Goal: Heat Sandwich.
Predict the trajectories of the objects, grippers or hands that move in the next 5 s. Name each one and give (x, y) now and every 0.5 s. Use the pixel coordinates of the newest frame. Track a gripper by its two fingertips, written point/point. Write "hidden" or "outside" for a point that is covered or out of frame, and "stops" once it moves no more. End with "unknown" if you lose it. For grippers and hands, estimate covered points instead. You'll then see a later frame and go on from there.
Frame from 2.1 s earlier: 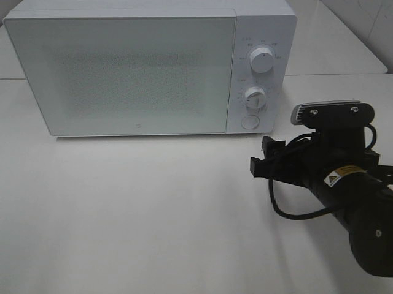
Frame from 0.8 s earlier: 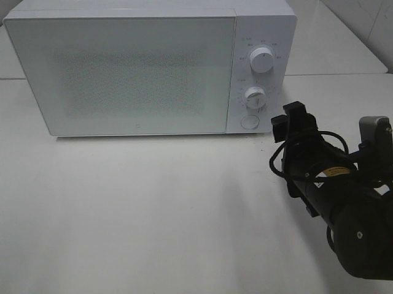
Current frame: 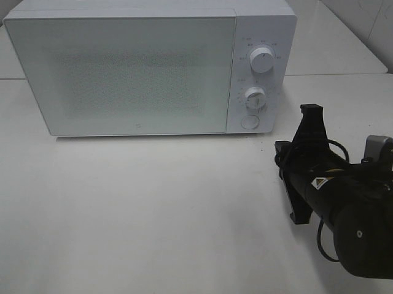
white microwave door: (129, 77) (129, 77) (129, 77) (129, 77) (129, 77) (129, 77) (127, 84) (106, 111) (87, 129) (77, 133) (74, 135)
right gripper: (278, 143)/(278, 148) (270, 131)/(270, 135) (258, 127)/(258, 132) (252, 124)/(252, 129) (248, 121)/(248, 126) (247, 120)/(247, 125) (247, 119)/(247, 124) (247, 119)/(247, 124) (246, 118)/(246, 123) (245, 118)/(245, 123) (240, 121)/(241, 125)

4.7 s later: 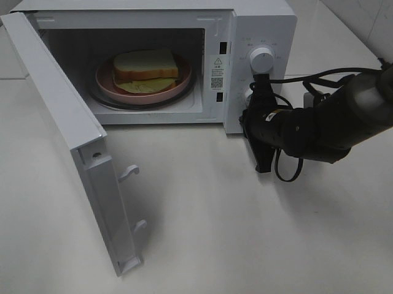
right gripper: (242, 118)/(242, 123) (238, 124)/(240, 127) (240, 134)/(243, 138) (250, 152)/(254, 156) (260, 169)/(264, 175) (267, 182)/(271, 187) (275, 193)/(278, 197) (274, 180)/(276, 184) (251, 151)/(253, 156) (219, 132)/(221, 137) (196, 124)/(197, 130)

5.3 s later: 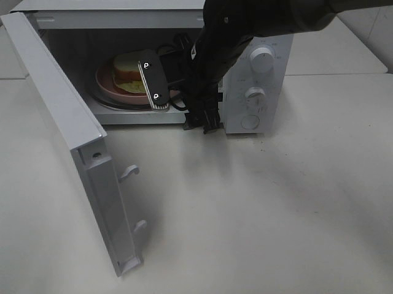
pink plate with sandwich: (144, 77) (144, 77) (144, 77) (145, 77) (151, 79) (151, 83) (151, 87) (148, 91) (147, 97) (153, 104) (164, 110)
right gripper: (184, 119)/(184, 129) (170, 105)/(169, 123) (161, 96)/(160, 120) (158, 95)/(158, 114) (158, 99)/(158, 105) (159, 103)/(160, 108) (162, 107)/(163, 111) (168, 110)/(170, 115) (174, 115)/(176, 119) (184, 121)/(186, 126) (200, 128)/(201, 132)

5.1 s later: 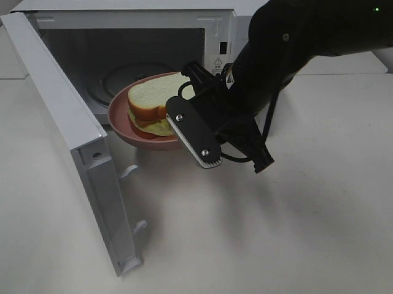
pink plate with sandwich: (166, 111) (185, 114) (202, 112) (230, 118) (275, 131) (328, 126) (370, 122) (392, 119) (392, 128) (392, 137) (392, 136)
right gripper: (203, 129)/(204, 134) (227, 133)/(229, 137) (250, 132)/(252, 137) (287, 142)/(289, 147) (340, 157)/(342, 163) (382, 156)/(383, 161) (392, 157)/(392, 163) (392, 156)/(392, 161) (390, 154)/(389, 159) (388, 153)/(385, 157) (392, 146)/(389, 150)

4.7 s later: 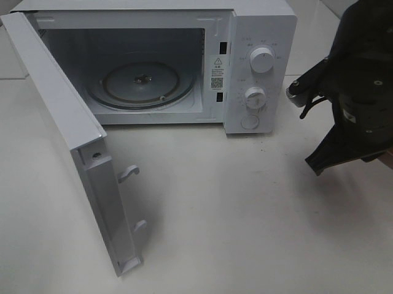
pink plate with sandwich: (392, 141) (392, 139) (392, 150) (392, 165) (392, 174) (392, 177) stops
right gripper: (387, 152)/(384, 156) (391, 148)/(388, 152) (384, 156)/(381, 160) (375, 170)/(371, 174) (367, 180)/(364, 184) (373, 179)/(357, 189) (379, 168)/(358, 179) (385, 155)/(360, 166) (390, 144)/(361, 156) outside outside

